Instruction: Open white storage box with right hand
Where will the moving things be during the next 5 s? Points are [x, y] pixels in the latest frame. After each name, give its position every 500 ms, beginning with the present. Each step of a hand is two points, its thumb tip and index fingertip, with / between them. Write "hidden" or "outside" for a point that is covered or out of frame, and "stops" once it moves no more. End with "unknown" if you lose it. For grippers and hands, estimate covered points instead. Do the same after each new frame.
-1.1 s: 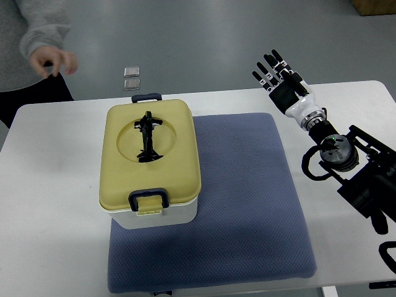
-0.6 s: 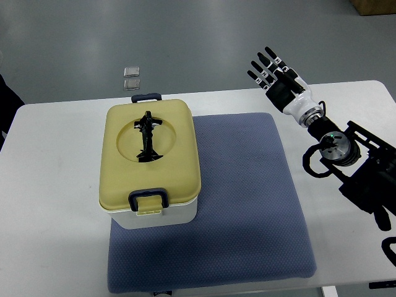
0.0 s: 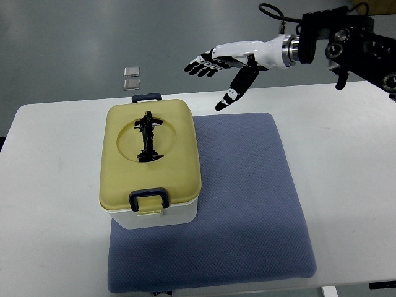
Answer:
yellow lid with black handle: [150, 153] [150, 153] [150, 153] [150, 153] [150, 153] [149, 151] [148, 137] [195, 119] [300, 116] [278, 152] [246, 150]
black and white robot hand (right): [217, 109]/[186, 70] [184, 108]/[136, 78] [167, 118]/[116, 88] [164, 126]/[116, 99] [157, 130]/[111, 110] [150, 127]/[119, 120] [150, 109]/[131, 111] [199, 89]/[181, 92] [302, 90]/[287, 92] [275, 131]/[261, 132] [236, 131]/[223, 131]

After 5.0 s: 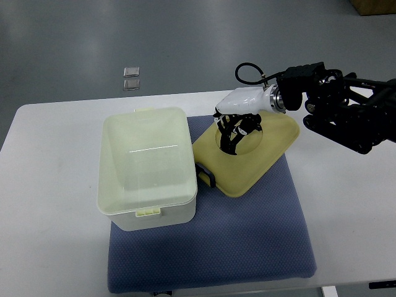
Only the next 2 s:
yellow lid with black handle: [246, 150] [245, 158] stops
black and white robot hand (right): [236, 131]/[223, 131] [240, 132]/[215, 113] [245, 120]/[215, 79] [312, 27]/[291, 1] [300, 62]/[287, 39]

